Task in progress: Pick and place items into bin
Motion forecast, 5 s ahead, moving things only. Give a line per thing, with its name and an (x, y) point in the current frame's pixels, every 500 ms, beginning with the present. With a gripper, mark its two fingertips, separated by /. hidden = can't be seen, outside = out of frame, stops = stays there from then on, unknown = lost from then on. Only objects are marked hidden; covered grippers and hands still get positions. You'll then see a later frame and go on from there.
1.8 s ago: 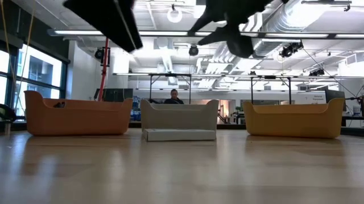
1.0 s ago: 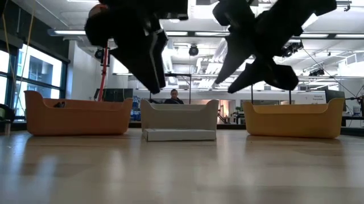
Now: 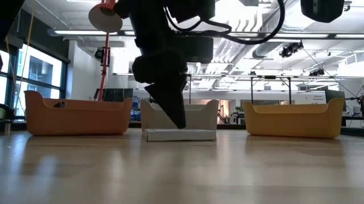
flat white cardboard box: (179, 134) (179, 134) (179, 134) (184, 139) (191, 144) stops
robot's left gripper: (182, 110)/(181, 113) (180, 108)/(181, 112) (170, 109)/(171, 116) (182, 116)/(180, 120) (202, 107)/(199, 108) (173, 90)/(160, 86) (126, 111)/(107, 110) (137, 114)/(123, 111) (147, 111)/(137, 107) (137, 128)/(127, 126) (133, 130)/(121, 130)
robot's right gripper: outside outside outside outside/(269, 9) (293, 29)/(297, 42) (294, 36)/(298, 53) (260, 75)/(266, 91) (256, 99)/(263, 116) (249, 97)/(261, 120) (241, 100)/(254, 124) (226, 119)/(241, 144)

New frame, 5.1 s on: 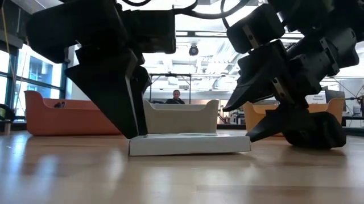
flat white cardboard box: (189, 144) (185, 144) (182, 144) (179, 144) (167, 143) (152, 141) (154, 145) (148, 145) (146, 145) (144, 145) (142, 145)
robot's left gripper: (131, 131)/(117, 131) (124, 130)/(108, 134) (117, 132)/(99, 140) (116, 132)/(99, 141) (111, 132)/(91, 142) (91, 132)/(65, 144) (91, 132)/(65, 145) (77, 135)/(49, 150) (67, 138)/(38, 154) (69, 136)/(41, 152) (70, 136)/(42, 151)
robot's right gripper: (227, 121)/(242, 146) (226, 125)/(241, 149) (220, 128)/(236, 150) (210, 142)/(228, 162) (191, 128)/(209, 150) (184, 110)/(201, 136) (198, 129)/(215, 151) (192, 126)/(209, 148) (187, 119)/(204, 142) (186, 117)/(203, 140) (183, 123)/(200, 145)

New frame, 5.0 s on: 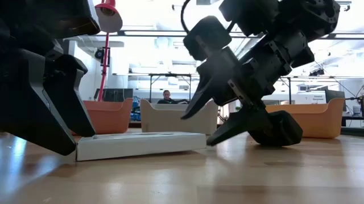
flat white cardboard box: (142, 145) (125, 120) (107, 95) (121, 108) (143, 131) (160, 150) (160, 150) (167, 151) (169, 151) (166, 151) (162, 150)
robot's left gripper: (70, 136)/(42, 151) (57, 135)/(22, 152) (47, 134)/(10, 153) (59, 137)/(30, 153) (91, 135)/(73, 148) (98, 141)/(76, 152) (103, 128)/(79, 135) (113, 116)/(90, 116) (126, 100)/(109, 96) (123, 116)/(102, 113) (107, 128)/(84, 132)
robot's right gripper: (183, 123)/(200, 145) (147, 136)/(167, 159) (126, 60)/(139, 89) (143, 94)/(153, 110) (173, 123)/(183, 137) (184, 83)/(192, 98) (223, 119)/(233, 135) (225, 115)/(242, 141) (224, 113)/(244, 145) (221, 106)/(240, 140) (214, 102)/(235, 138)

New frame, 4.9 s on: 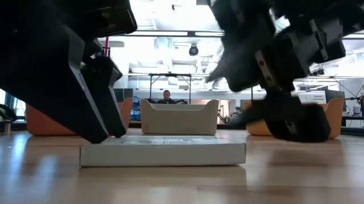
flat white cardboard box: (164, 151) (144, 151) (134, 151) (136, 151) (140, 151) (142, 151) (141, 151) (131, 149) (123, 147) (115, 146) (107, 143)
robot's left gripper: (113, 125)/(90, 127) (114, 97)/(94, 94) (106, 96)/(81, 90) (89, 108)/(58, 105) (92, 120)/(59, 120) (90, 127)/(58, 131) (84, 128)/(49, 134) (77, 128)/(41, 135) (78, 128)/(42, 135) (72, 132)/(36, 140) (74, 132)/(36, 140)
robot's right gripper: (206, 79)/(225, 117) (212, 115)/(234, 151) (212, 118)/(234, 152) (207, 118)/(228, 151) (203, 114)/(223, 147) (200, 104)/(219, 140) (189, 132)/(215, 168) (184, 131)/(210, 167) (191, 142)/(218, 177) (168, 100)/(188, 141) (163, 83)/(181, 128)

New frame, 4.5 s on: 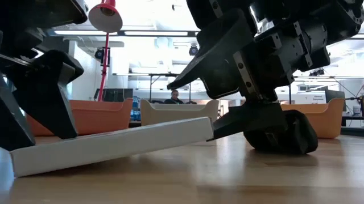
flat white cardboard box: (115, 146) (107, 143) (133, 127) (143, 123) (146, 125) (147, 125) (151, 121) (158, 86) (172, 70) (189, 69) (189, 78)
robot's left gripper: (72, 132)/(36, 140) (74, 132)/(36, 140) (86, 128)/(55, 132) (88, 124)/(58, 129) (87, 124)/(58, 132) (101, 120)/(80, 127) (82, 128)/(64, 135) (84, 83)/(69, 83) (83, 66)/(70, 65) (98, 56)/(91, 51) (110, 46)/(108, 39)
robot's right gripper: (168, 100)/(188, 141) (163, 83)/(181, 128) (156, 94)/(162, 110) (160, 106)/(163, 113) (168, 111)/(172, 121) (165, 102)/(169, 115) (166, 97)/(169, 106) (166, 70)/(168, 76) (179, 42)/(180, 47) (190, 62)/(191, 64) (191, 73)/(192, 75)

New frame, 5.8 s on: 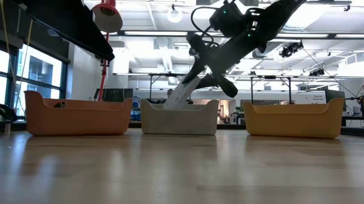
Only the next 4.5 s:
robot's left gripper: (112, 44)/(110, 37) (112, 44)/(110, 36) (113, 44)/(111, 36) (116, 43)/(116, 36) outside outside outside (119, 11)/(120, 5) (104, 22)/(104, 16) (94, 30)/(93, 23)
robot's right gripper: (183, 83)/(187, 87) (183, 81)/(189, 88) (189, 61)/(193, 68) (200, 19)/(203, 27) outside/(231, 1) outside outside outside (297, 1)/(288, 12) outside/(299, 7)

